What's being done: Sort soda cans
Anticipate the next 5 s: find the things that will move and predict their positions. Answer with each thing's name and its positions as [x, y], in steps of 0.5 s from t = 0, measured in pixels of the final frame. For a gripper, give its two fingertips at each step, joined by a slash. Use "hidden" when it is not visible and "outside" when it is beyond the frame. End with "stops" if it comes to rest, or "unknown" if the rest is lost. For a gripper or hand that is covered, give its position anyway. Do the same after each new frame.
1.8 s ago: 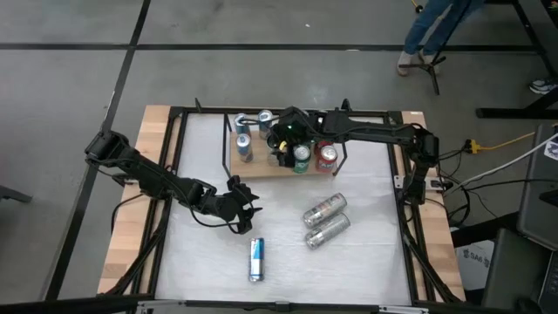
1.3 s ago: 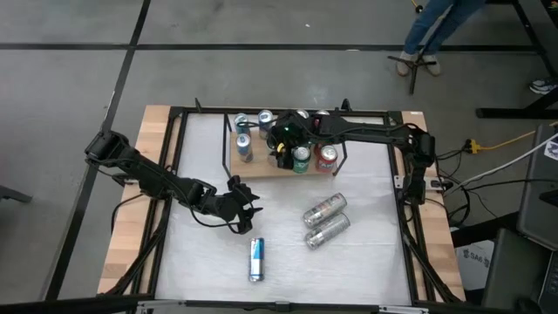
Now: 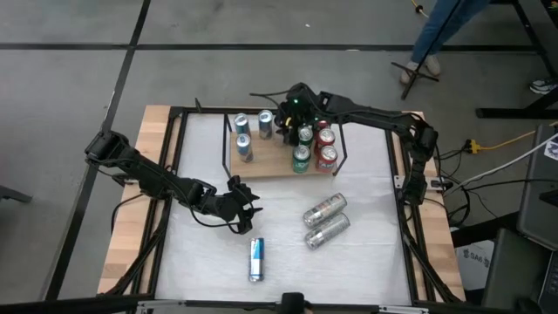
robot's left gripper: [260, 199]/[263, 208] [260, 199]/[263, 208] [260, 199]/[263, 208] [260, 199]/[263, 208] [260, 199]/[263, 208] [260, 199]/[263, 208] [260, 199]/[263, 208] [260, 199]/[263, 208] [260, 199]/[263, 209] [258, 213]/[261, 221] [255, 221]/[258, 228]
robot's right gripper: [277, 130]/[279, 116] [279, 125]/[282, 111] [279, 125]/[282, 111] [279, 126]/[282, 111] [279, 126]/[282, 111] [279, 126]/[282, 111] [279, 126]/[282, 111] [278, 127]/[282, 108] [277, 126]/[282, 106] [285, 128]/[286, 106] [301, 159]/[296, 134]

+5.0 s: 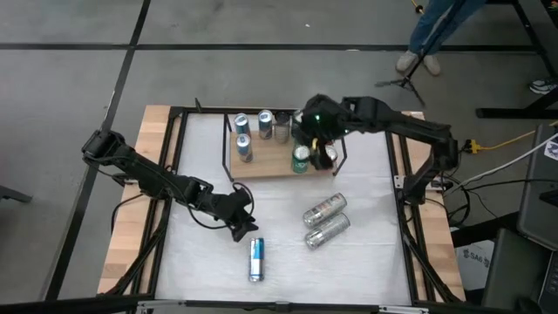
slim blue and silver can: [256, 259] [256, 259] [256, 259] [256, 259] [257, 259] [258, 258] [262, 250] [285, 223] [299, 215] [305, 213] [307, 214]
robot's left gripper: [255, 221]/[258, 228] [244, 234]/[253, 240] [239, 249]/[251, 248] [246, 258]/[260, 254] [248, 263]/[263, 260] [250, 260]/[265, 258] [259, 247]/[268, 247] [284, 222]/[289, 229] [295, 210]/[297, 221] [306, 204]/[307, 216] [307, 204]/[308, 216]
robot's right gripper: [301, 159]/[296, 134] [297, 198]/[289, 174] [298, 214]/[287, 192] [292, 214]/[283, 191] [292, 214]/[282, 191] [292, 214]/[282, 191] [292, 214]/[282, 191] [295, 213]/[282, 192] [314, 211]/[298, 191] [316, 219]/[299, 200] [315, 219]/[298, 200]

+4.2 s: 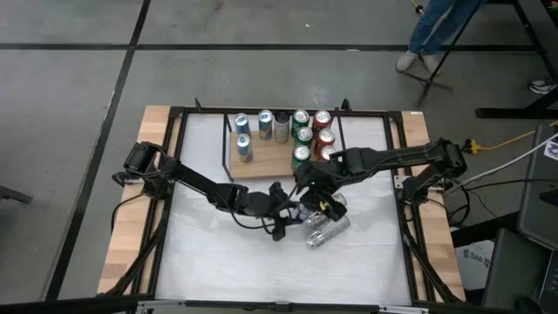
slim blue and silver can: [304, 212] [306, 213] [308, 215] [308, 218] [307, 220] [307, 220] [307, 219] [307, 219] [303, 215] [284, 191] [277, 160]
robot's left gripper: [300, 208]/[301, 219] [307, 204]/[308, 216] [307, 206]/[307, 218] [306, 211]/[306, 223] [306, 213]/[305, 224] [306, 213]/[305, 224] [306, 211]/[305, 225] [305, 207]/[305, 227] [286, 204]/[288, 223] [252, 193]/[257, 211] [252, 183]/[257, 202]
robot's right gripper: [314, 214]/[297, 195] [317, 219]/[299, 200] [315, 219]/[298, 199] [316, 224]/[298, 205] [312, 226]/[294, 208] [311, 224]/[296, 208] [309, 222]/[298, 211] [309, 222]/[298, 211] [305, 219]/[295, 207] [287, 196]/[281, 182] [280, 164]/[277, 149]

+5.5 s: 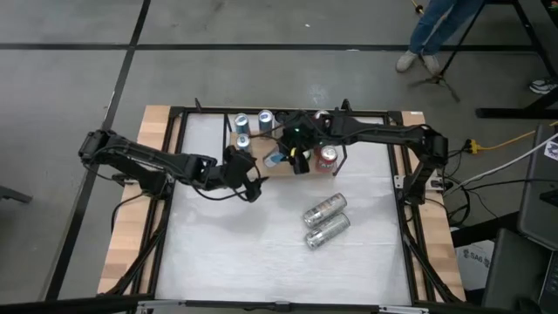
robot's left gripper: [257, 160]/[268, 177] [265, 157]/[277, 172] [272, 152]/[283, 168] [273, 154]/[283, 170] [279, 158]/[289, 174] [280, 160]/[286, 169] [280, 157]/[287, 166] [279, 152]/[287, 160] [283, 148]/[291, 156] stops
robot's right gripper: [280, 158]/[278, 145] [282, 163]/[279, 149] [283, 164]/[280, 151] [283, 165]/[280, 151] [284, 166]/[281, 153] [284, 167]/[281, 152] [284, 164]/[281, 149] [286, 158]/[283, 142] [289, 149]/[287, 134] stops

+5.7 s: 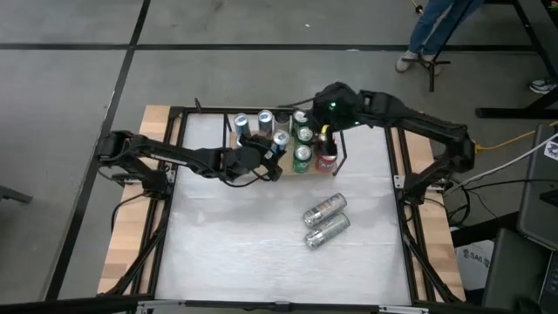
slim blue and silver can: [277, 147] [273, 152] [269, 157] [268, 159] stops
robot's left gripper: [276, 141]/[284, 150] [266, 144]/[273, 153] [266, 153]/[273, 161] [266, 156]/[274, 164] [265, 156]/[274, 166] [266, 155]/[274, 166] [265, 155]/[275, 166] [265, 154]/[276, 166] [267, 153]/[278, 165] [267, 149]/[278, 161] [266, 142]/[278, 155]
robot's right gripper: [306, 144]/[304, 119] [307, 154]/[303, 130] [292, 150]/[288, 126] [288, 154]/[285, 130] stops

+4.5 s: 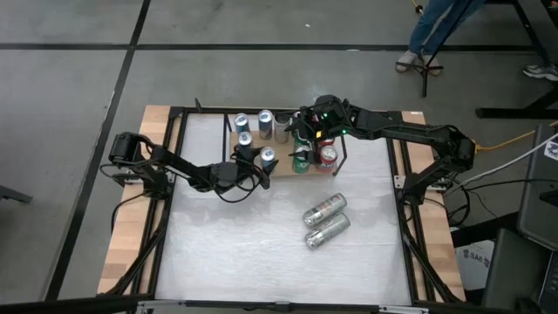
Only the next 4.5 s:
robot's left gripper: [267, 149]/[278, 161] [266, 142]/[278, 155] [261, 134]/[274, 146] [261, 138]/[273, 152] [270, 171]/[278, 188] [270, 178]/[279, 193] [269, 170]/[279, 183] [263, 162]/[276, 172] [264, 164]/[276, 175] [267, 168]/[278, 179]

